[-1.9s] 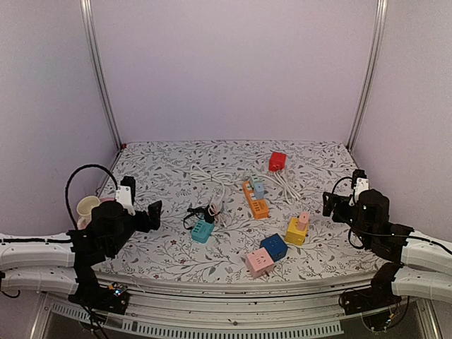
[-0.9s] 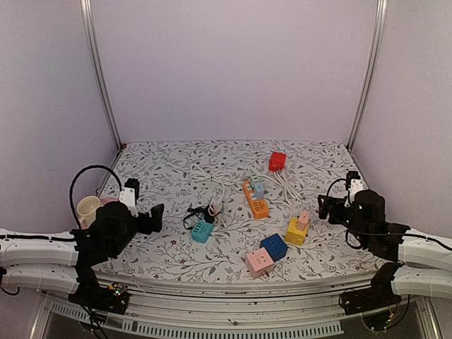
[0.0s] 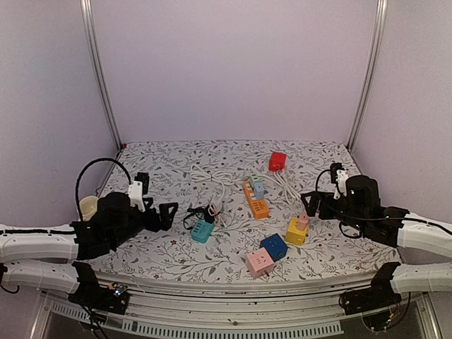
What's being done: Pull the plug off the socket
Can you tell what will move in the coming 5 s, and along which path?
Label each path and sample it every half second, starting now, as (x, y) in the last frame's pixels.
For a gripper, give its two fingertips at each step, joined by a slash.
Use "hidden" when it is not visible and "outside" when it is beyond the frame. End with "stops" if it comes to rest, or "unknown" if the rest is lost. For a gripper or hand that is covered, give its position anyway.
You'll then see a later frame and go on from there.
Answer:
yellow cube socket: (296, 232) (296, 232) (296, 232) (296, 232) (296, 232) (291, 230) (286, 228) (277, 225) (256, 227) (252, 231) (252, 232)
small pink plug: (303, 220) (303, 220) (303, 220) (303, 220) hidden hidden hidden hidden (265, 218) stops
robot's left gripper: (153, 201)/(178, 205) (163, 200)/(187, 205) (163, 201)/(187, 206) (162, 201)/(186, 206) (162, 201)/(186, 206) (166, 199)/(189, 203) (181, 197)/(202, 200) (212, 198)/(233, 206) (217, 211)/(237, 228) (232, 216)/(245, 240) (241, 223)/(250, 242)
robot's right gripper: (302, 197)/(325, 197) (297, 203)/(321, 205) (296, 207)/(319, 208) (296, 214)/(315, 216) (294, 222)/(309, 222) (289, 220)/(303, 219) (284, 219)/(295, 217) (281, 217)/(289, 216) (260, 217)/(266, 217) (257, 223)/(263, 222) (257, 223)/(263, 223)

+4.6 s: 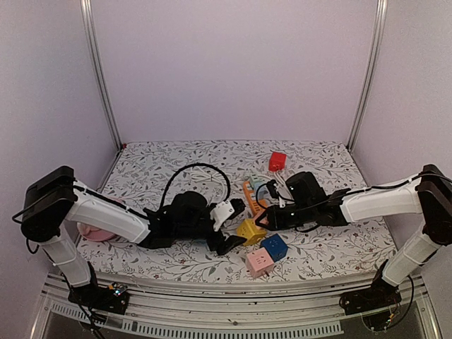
dark blue cube socket: (274, 248) (275, 249) (276, 249) (277, 251) (279, 252) stops
robot's left gripper: (233, 217)/(245, 241) (241, 223)/(250, 242) (245, 227)/(252, 242) (245, 228)/(252, 243) (245, 230)/(253, 244) (246, 230)/(254, 244) (246, 230)/(254, 244) (247, 230)/(254, 244) (247, 230)/(255, 245) (248, 227)/(256, 242) (249, 226)/(256, 241)

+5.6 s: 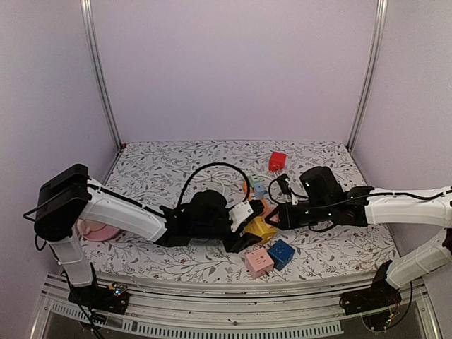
yellow cube socket: (262, 230) (263, 228) (260, 226) (253, 223) (252, 220) (253, 220) (254, 220) (254, 222) (257, 224) stops
small pink plug: (274, 218) (275, 216) (272, 213) (266, 210) (265, 208) (266, 208) (267, 208) (268, 209) (271, 212) stops
robot's left gripper: (251, 223)/(259, 238) (252, 221)/(260, 237) (251, 220)/(261, 238) (247, 221)/(258, 239) (243, 215)/(255, 234) (244, 217)/(254, 233) (244, 216)/(254, 232) (245, 218)/(255, 235) (247, 221)/(257, 238) stops
robot's right gripper: (267, 219)/(273, 219) (267, 218)/(274, 217) (266, 217)/(272, 217) (259, 212)/(265, 212) (259, 211)/(265, 211) (260, 211)/(265, 211) (263, 209)/(268, 210) (263, 211)/(269, 211) (265, 214)/(271, 214) stops

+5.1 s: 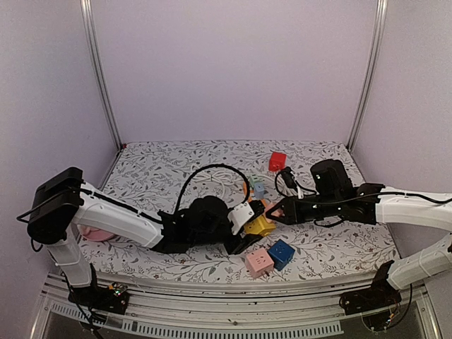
yellow cube socket: (261, 224) (261, 223) (261, 224) (262, 225) (265, 224) (262, 225) (255, 233) (249, 238) (247, 236) (249, 235) (263, 231)
small pink plug: (274, 212) (275, 210) (275, 211) (276, 212) (279, 211) (277, 212) (283, 203) (297, 203) (312, 214) (317, 221) (319, 224)
robot's left gripper: (250, 221)/(260, 238) (251, 220)/(261, 236) (251, 220)/(261, 236) (251, 222)/(261, 239) (254, 220)/(264, 237) (252, 221)/(262, 238) (242, 233)/(251, 249) (241, 233)/(250, 249) (237, 229)/(247, 245) (236, 231)/(246, 247) (254, 224)/(263, 240)
robot's right gripper: (269, 214)/(274, 213) (270, 212)/(276, 212) (271, 212)/(276, 212) (269, 214)/(275, 213) (275, 213)/(280, 213) (270, 213)/(276, 212) (284, 198)/(289, 199) (286, 199)/(291, 200) (309, 215)/(314, 218) (312, 218)/(317, 222) (317, 221)/(323, 227)

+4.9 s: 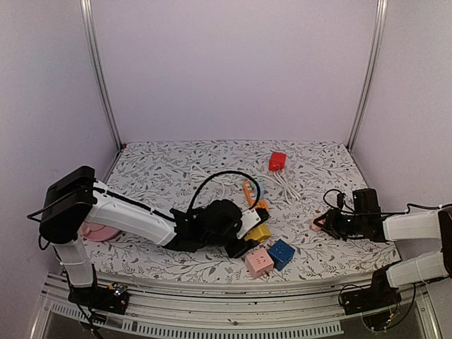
yellow cube socket: (257, 232) (282, 227) (285, 227) (287, 230) (287, 230) (287, 230) (287, 230) (287, 230) (287, 230) (288, 231) (291, 232)
dark blue cube socket: (281, 254) (281, 254) (283, 256) (286, 260) stops
orange power strip: (255, 200) (255, 200) (255, 200) (255, 200) (255, 200) (255, 200) (255, 200) (255, 200) (255, 200) (258, 206) (263, 217)
light green plug: (256, 182) (256, 182) (256, 182) (256, 182) (256, 182) hidden (256, 182) (256, 182) (256, 182) (258, 188) (262, 197)
robot's left gripper: (247, 227)/(256, 243) (273, 220)/(281, 236) (276, 222)/(284, 237) (274, 217)/(287, 241) (265, 210)/(281, 235) (228, 187)/(253, 205) (200, 187)/(227, 199) (190, 190)/(217, 201) (180, 193)/(207, 202) (175, 198)/(201, 207) (169, 202)/(195, 210)
robot's right gripper: (315, 221)/(320, 226) (319, 217)/(328, 227) (321, 213)/(336, 225) (321, 213)/(336, 226) (320, 210)/(335, 223) (314, 209)/(330, 220) (286, 193)/(305, 197) (260, 191)/(273, 190) (255, 193)/(264, 191) (255, 194)/(262, 192) (265, 211)/(272, 209)

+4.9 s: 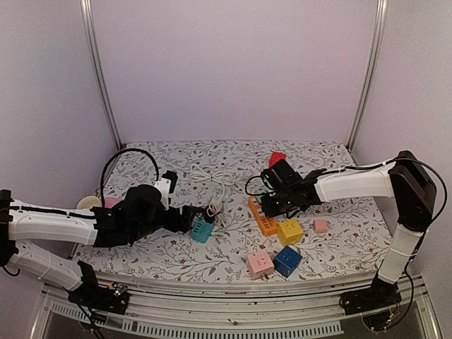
robot's left gripper: (170, 201)/(196, 209) (162, 205)/(188, 212) (161, 203)/(187, 210) (160, 203)/(186, 210) (161, 203)/(186, 210) (162, 204)/(187, 211) (162, 204)/(187, 211) (162, 204)/(187, 211) (162, 203)/(187, 210) (153, 206)/(178, 213) (146, 204)/(172, 211)
robot's right gripper: (264, 209)/(271, 207) (264, 213)/(275, 210) (264, 211)/(274, 208) (266, 210)/(273, 208) (265, 201)/(273, 199) (288, 197)/(295, 197) (300, 208)/(308, 209) (299, 204)/(313, 204) (286, 196)/(301, 196) (260, 195)/(276, 192) (257, 196)/(268, 194)

